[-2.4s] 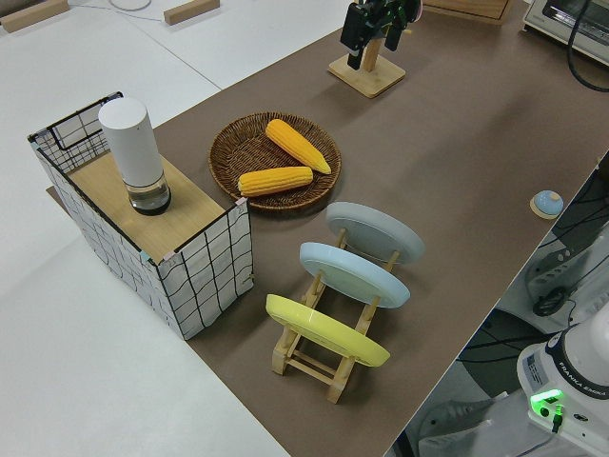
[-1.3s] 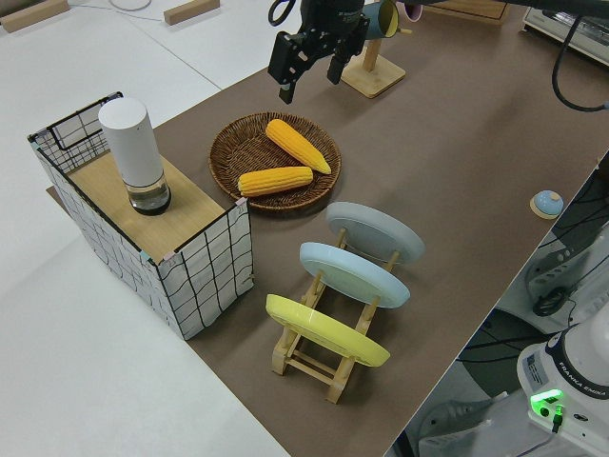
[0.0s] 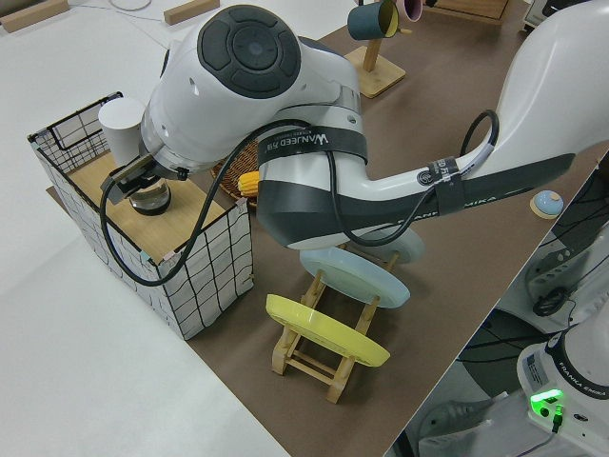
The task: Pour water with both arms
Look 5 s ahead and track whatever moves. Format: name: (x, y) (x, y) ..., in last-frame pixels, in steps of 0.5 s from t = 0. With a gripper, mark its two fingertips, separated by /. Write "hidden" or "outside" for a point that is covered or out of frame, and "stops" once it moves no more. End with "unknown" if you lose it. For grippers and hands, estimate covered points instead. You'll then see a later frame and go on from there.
white and clear water bottle: (135, 156) (133, 155) (131, 154) (127, 154) (123, 153) (143, 125) (171, 87) (202, 53) (266, 70) (330, 86) (386, 100)
pink mug: (406, 5) (405, 3) (405, 2) (404, 0) hidden hidden hidden hidden hidden hidden (429, 115)
robot's left gripper: (177, 159)/(125, 192) (170, 142)/(122, 175) (157, 139)/(109, 171) (143, 148)/(111, 171) (140, 148)/(109, 170) (137, 138)/(105, 160) (156, 71)/(121, 94) (210, 45)/(178, 65) (285, 49)/(261, 67) (354, 75)/(336, 91) (389, 102)/(373, 117)
robot's right gripper: outside/(428, 5) outside outside outside outside outside outside (491, 20)/(490, 21) (484, 60)/(483, 60) (466, 99)/(465, 100) (445, 105)/(444, 105)

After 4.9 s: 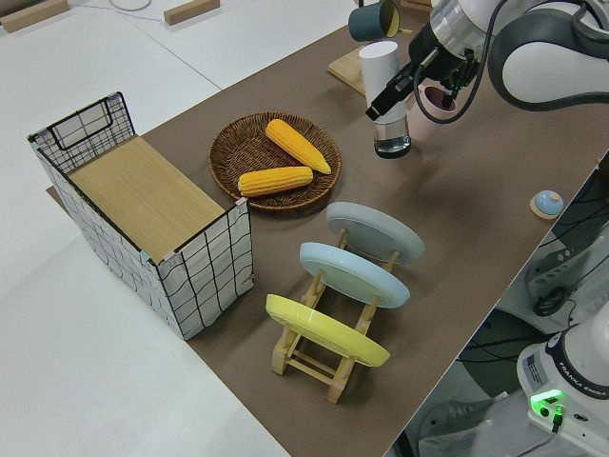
white and clear water bottle: (385, 100) (390, 104) (391, 106) (393, 106) (403, 106) (427, 105) (450, 105) (459, 110) (458, 118) (457, 124) (455, 123)
pink mug: (430, 113) (419, 126) (411, 127) stops
robot's left gripper: (387, 100)/(371, 115) (392, 105)/(376, 120) (392, 109)/(377, 124) (395, 107)/(379, 123) (400, 107)/(384, 122) (425, 105)/(409, 118) (451, 106)/(436, 119) (464, 113)/(448, 125) (466, 124)/(450, 136) (461, 127)/(445, 139) (457, 125)/(442, 137)
robot's right gripper: (448, 103)/(447, 103) (435, 118)/(434, 118) (435, 117)/(427, 118) (455, 93)/(432, 95) outside outside outside outside stops

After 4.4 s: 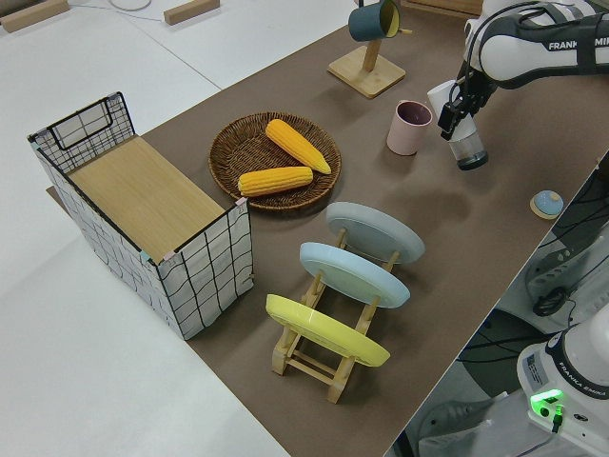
white and clear water bottle: (458, 125) (455, 123) (453, 122) (455, 119) (457, 117) (456, 119) (456, 119) (453, 117) (449, 113) (445, 122) (440, 130)
robot's left gripper: (462, 128)/(446, 139) (458, 126)/(442, 137) (457, 125)/(441, 136) (461, 120)/(445, 131) (462, 119)/(447, 130) (462, 122)/(446, 133) (461, 122)/(445, 133) (461, 122)/(446, 133) (456, 117)/(441, 129) (449, 122)/(434, 134) (443, 133)/(429, 146)

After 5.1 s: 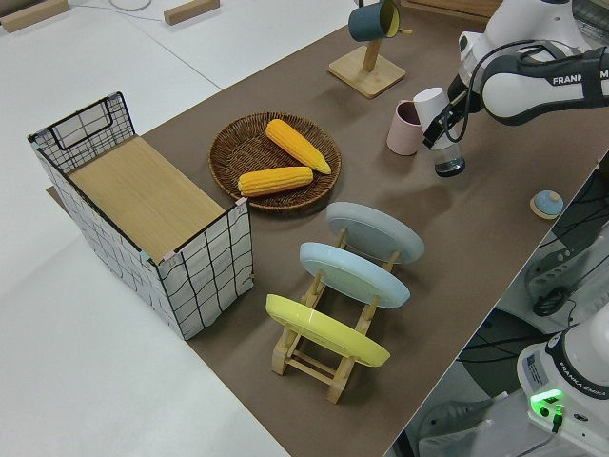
white and clear water bottle: (440, 131) (381, 90) (321, 48) (264, 51) (207, 84) (159, 115) (147, 138) (137, 159) (136, 162) stops
robot's left gripper: (439, 133)/(425, 146) (396, 101)/(383, 116) (330, 43)/(315, 59) (261, 41)/(242, 58) (200, 72)/(173, 92) (171, 111)/(139, 133) (150, 146)/(117, 168) (150, 155)/(119, 177) (150, 157)/(118, 179) (161, 162)/(114, 197) (173, 149)/(124, 187)

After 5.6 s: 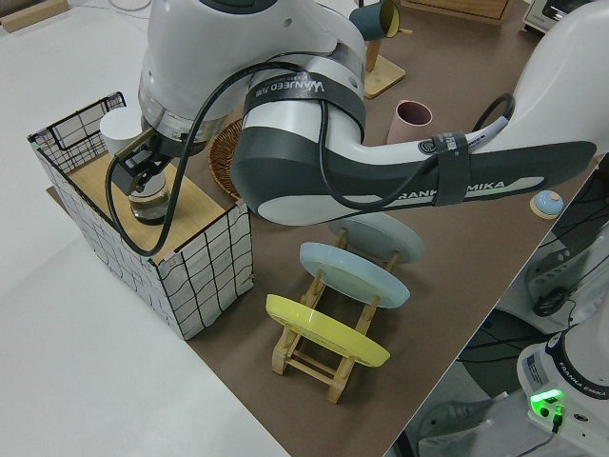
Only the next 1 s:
robot's left gripper: (211, 145)/(162, 183) (263, 107)/(218, 139) (322, 65)/(285, 92)

